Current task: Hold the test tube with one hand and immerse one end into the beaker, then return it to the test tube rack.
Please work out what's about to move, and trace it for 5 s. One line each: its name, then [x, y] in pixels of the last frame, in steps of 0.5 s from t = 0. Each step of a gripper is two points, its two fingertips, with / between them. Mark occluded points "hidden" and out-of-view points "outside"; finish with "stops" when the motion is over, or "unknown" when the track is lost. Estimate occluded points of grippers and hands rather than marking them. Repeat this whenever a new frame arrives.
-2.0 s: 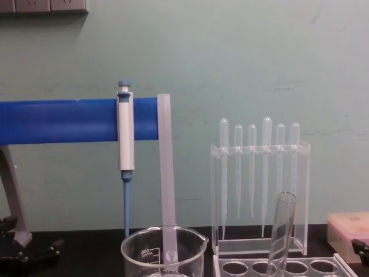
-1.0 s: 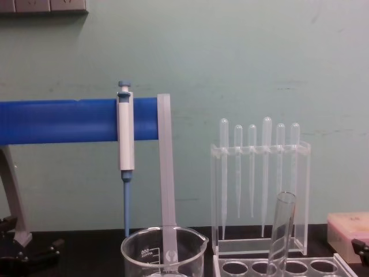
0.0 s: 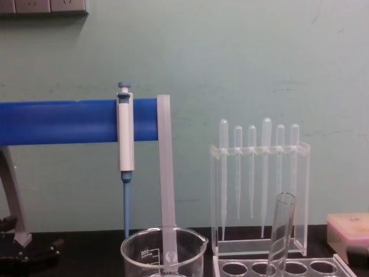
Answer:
glass test tube: [278, 255] [278, 255] [278, 255] [278, 255] [278, 255] [281, 253] [275, 223] [269, 192] [252, 161] [192, 130] [184, 162]
robot's right gripper: [352, 252]/outside [293, 263]/[302, 211] [263, 255]/[275, 209] [256, 257]/[269, 213] [257, 248]/[265, 219] [262, 238]/[265, 227] [260, 227]/[263, 217] [251, 173]/[254, 166] [235, 129]/[238, 123] [169, 102]/[174, 97] [148, 136]/[153, 131]

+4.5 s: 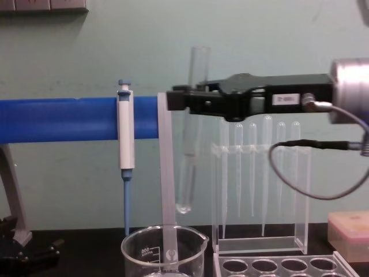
glass test tube: [192, 130] [184, 162] [176, 194] [170, 222] [170, 233] [169, 242] stops
robot's right gripper: [169, 102]/[174, 97] [148, 136]/[153, 131] [145, 177]/[150, 170] [149, 198]/[154, 191] [148, 214]/[152, 205] [146, 224]/[151, 216] stops

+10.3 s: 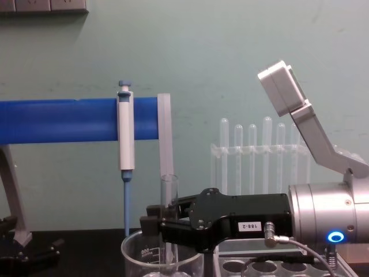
glass test tube: [169, 243] [169, 243] [169, 243] [170, 218] [177, 182] [207, 147] [253, 154] [279, 180] [280, 200] [281, 216] [279, 233]
robot's right gripper: [146, 225]/[151, 216] [146, 225]/[151, 216] [146, 225]/[151, 216] [144, 208]/[149, 200] [152, 149]/[157, 144] [185, 110]/[190, 105] [239, 124]/[244, 119] [258, 151]/[262, 145] [259, 173]/[263, 166] [261, 189]/[265, 182] [257, 214]/[261, 207]

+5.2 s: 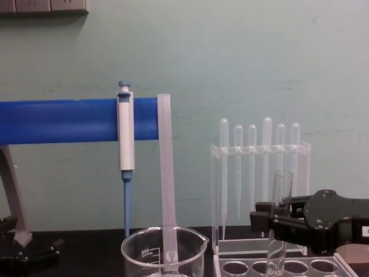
glass test tube: [278, 240] [280, 247] [280, 246] [280, 255] stops
robot's right gripper: [256, 221]/[260, 213] [258, 230]/[262, 222] [258, 229]/[262, 221] [252, 235]/[263, 214] [249, 240]/[267, 205] [248, 191]/[269, 157] [293, 153]/[327, 131] [326, 207]/outside [325, 211]/[368, 196] stops

